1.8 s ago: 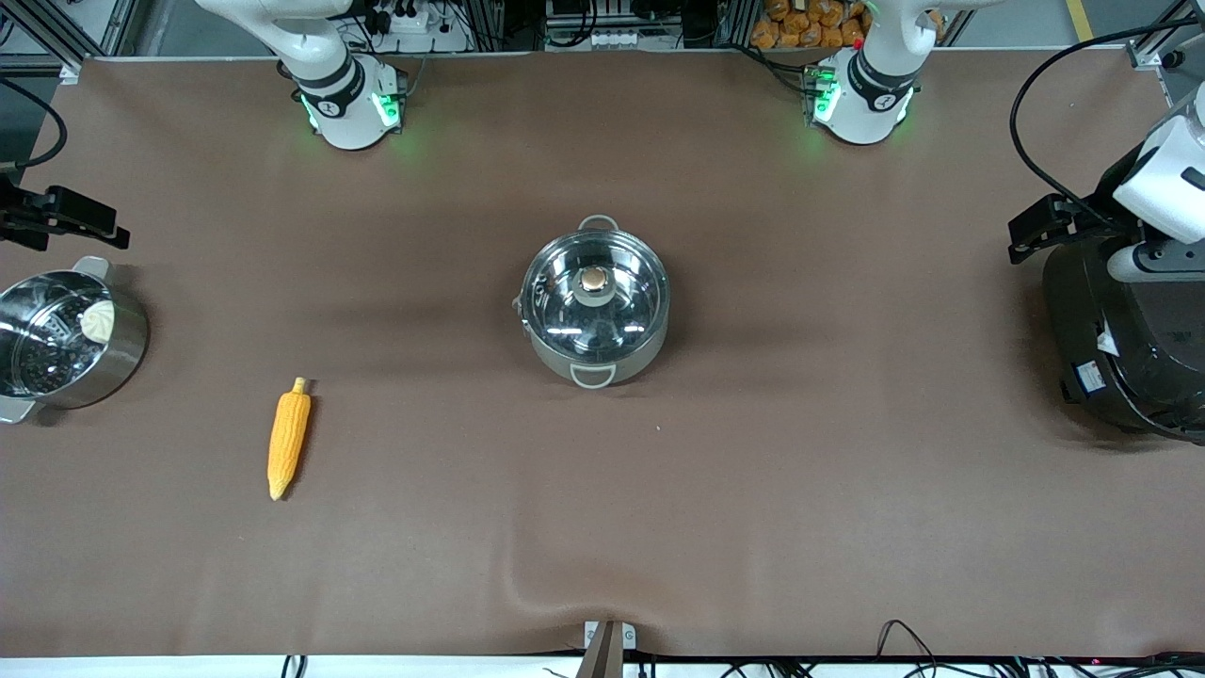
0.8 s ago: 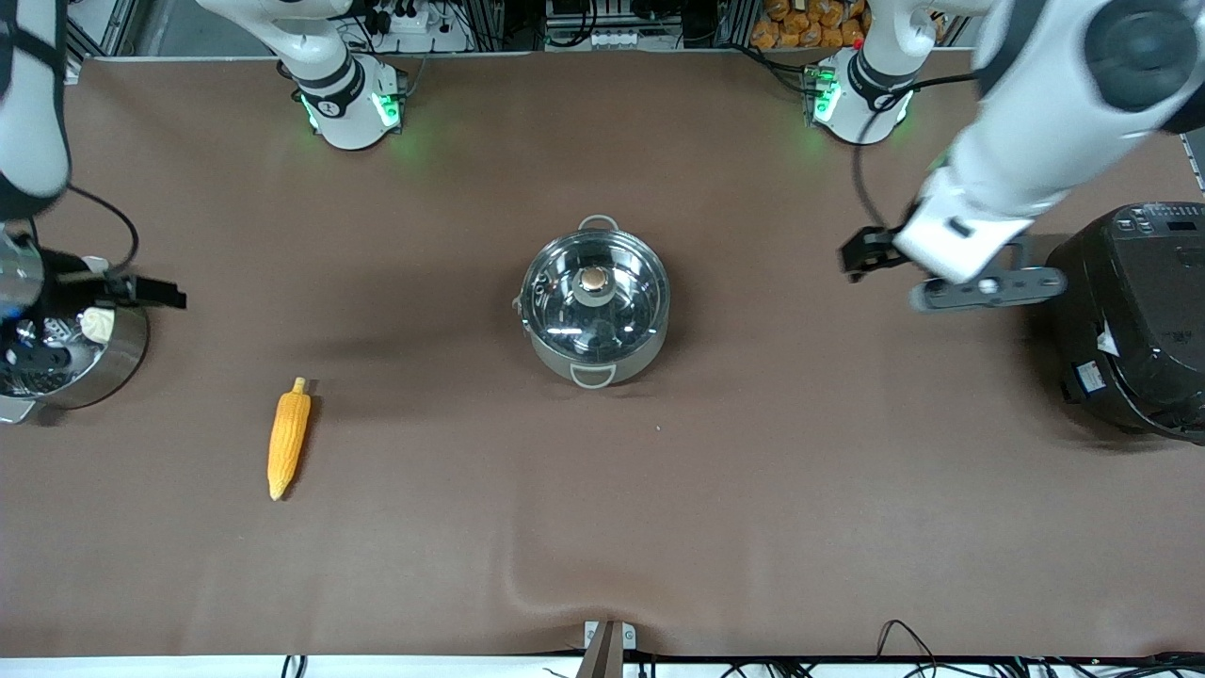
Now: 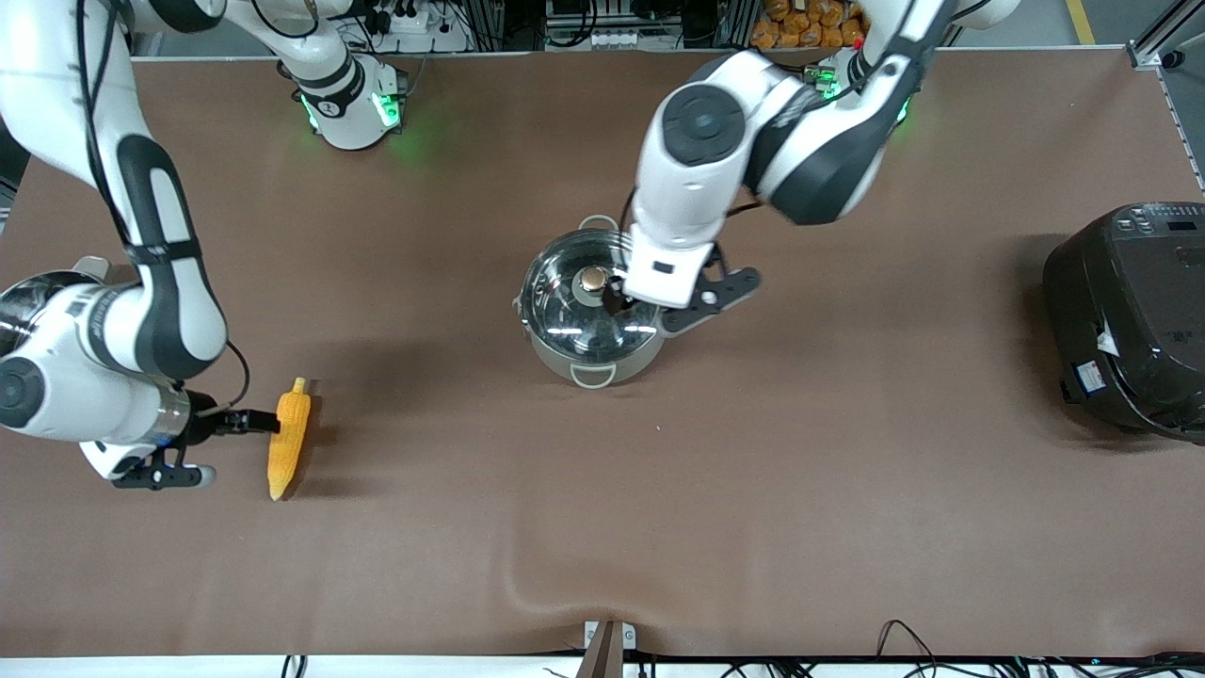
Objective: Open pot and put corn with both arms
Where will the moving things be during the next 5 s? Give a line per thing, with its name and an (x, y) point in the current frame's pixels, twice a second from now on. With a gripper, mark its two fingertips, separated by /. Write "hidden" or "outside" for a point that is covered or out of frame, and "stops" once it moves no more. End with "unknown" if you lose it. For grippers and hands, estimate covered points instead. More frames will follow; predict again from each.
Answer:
yellow corn cob: (288, 439) (288, 439) (288, 439) (286, 438) (281, 419) (286, 405) (296, 399) (328, 387) (412, 357) (496, 328) (559, 309)
glass pot lid with knob: (595, 294) (595, 294) (595, 294) (595, 294) (595, 294) (595, 294) (595, 294) (619, 300) (699, 321) (778, 343) (838, 356)
robot's left gripper: (625, 313)/(680, 284) (576, 306)/(625, 277) (569, 302)/(616, 275) (568, 301)/(612, 275) (567, 296)/(607, 273) (573, 297)/(607, 276) (581, 294)/(605, 279) (586, 285)/(611, 270) (658, 287)/(685, 266) (779, 330)/(806, 310) (839, 359)/(865, 342)
robot's right gripper: (223, 428)/(273, 427) (240, 448)/(289, 445) (253, 447)/(300, 444) (269, 448)/(300, 446) (286, 428)/(303, 427) (292, 409)/(293, 409) (309, 408)/(310, 408) (329, 408)/(330, 408) (392, 402)/(393, 402) (508, 361)/(509, 360) (562, 325)/(563, 325)

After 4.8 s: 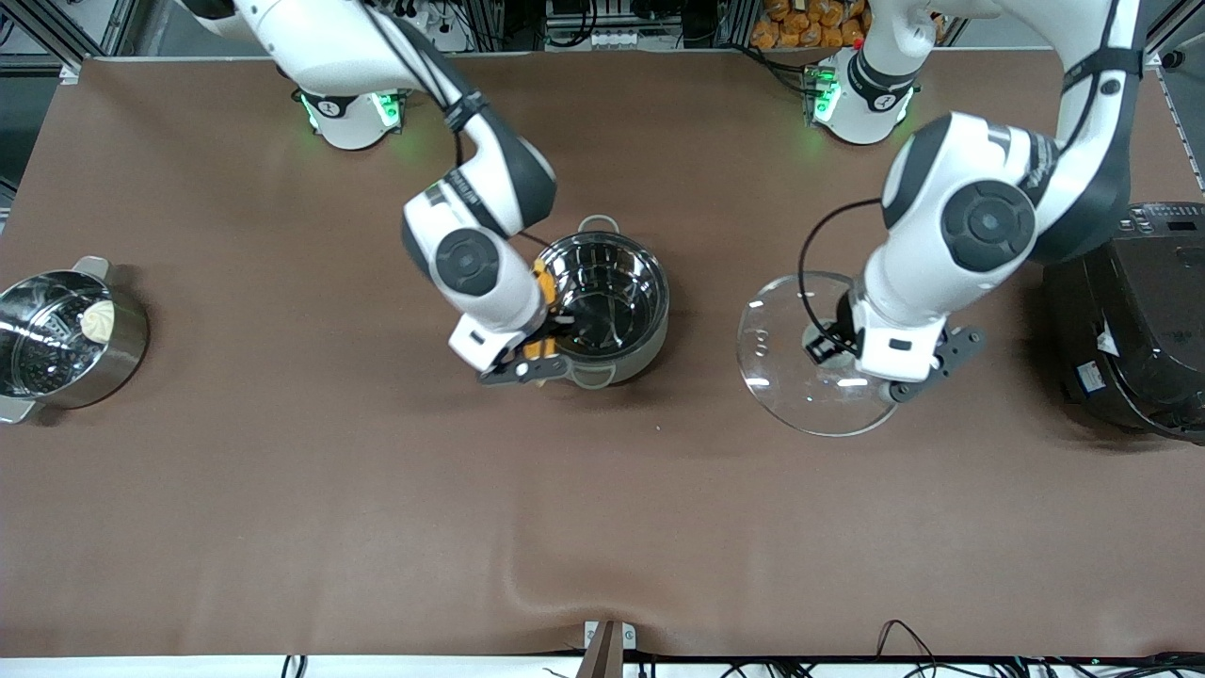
yellow corn cob: (540, 313) (580, 305) (588, 307) stops
glass pot lid with knob: (821, 354) (857, 358) (872, 354) (875, 352) (865, 349) (852, 338) stops
robot's left gripper: (819, 355)/(845, 336) (855, 359)/(880, 343) (870, 354)/(895, 339) (873, 353)/(897, 339) (861, 349)/(884, 335) (849, 337)/(871, 324) (844, 332)/(866, 320) (844, 330)/(866, 319) (844, 329)/(866, 318) (839, 335)/(872, 318) (864, 353)/(909, 328)
robot's right gripper: (545, 339)/(546, 339) (574, 313)/(575, 313) (574, 313)/(579, 313) (557, 319)/(598, 314) (557, 320)/(610, 317) (499, 351)/(555, 357) (327, 372)/(388, 370) (176, 321)/(245, 320) (113, 260)/(190, 256) (99, 244)/(178, 242) (104, 246)/(182, 246)

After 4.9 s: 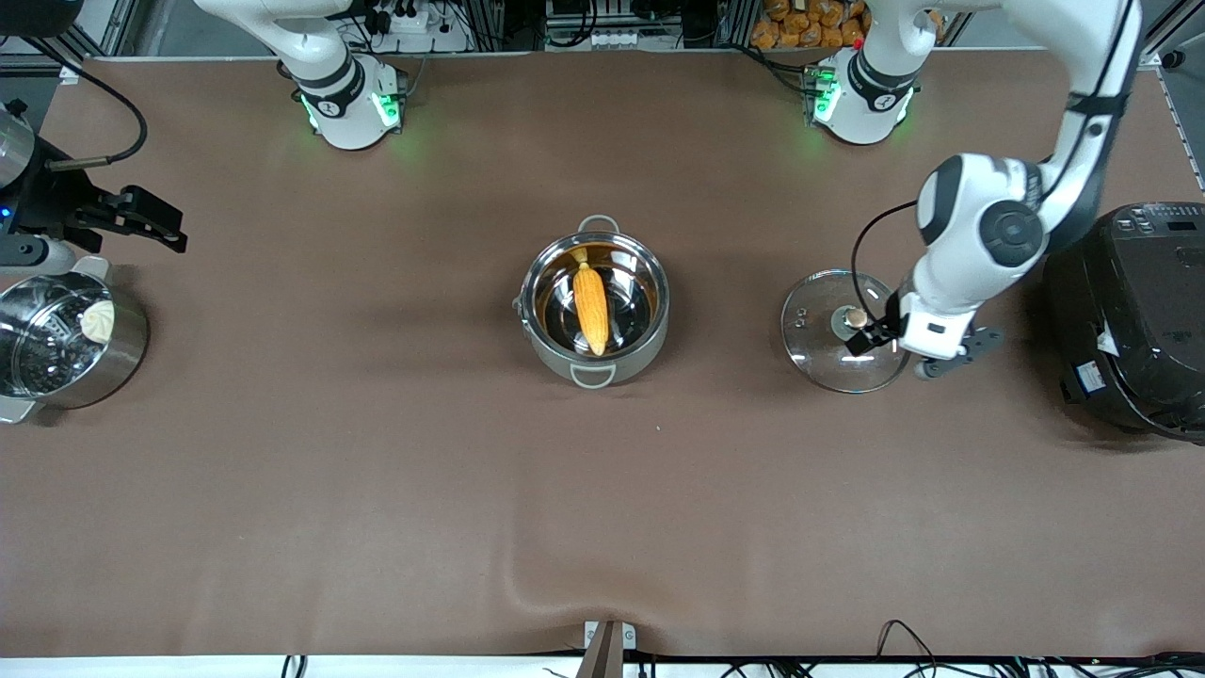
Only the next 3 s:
robot's left gripper: (855, 353)/(900, 329) (918, 342)/(971, 311) (951, 311)/(1013, 286) (971, 275)/(1043, 257) (994, 243)/(1075, 237) (999, 245)/(1080, 243) (1004, 250)/(1084, 247)

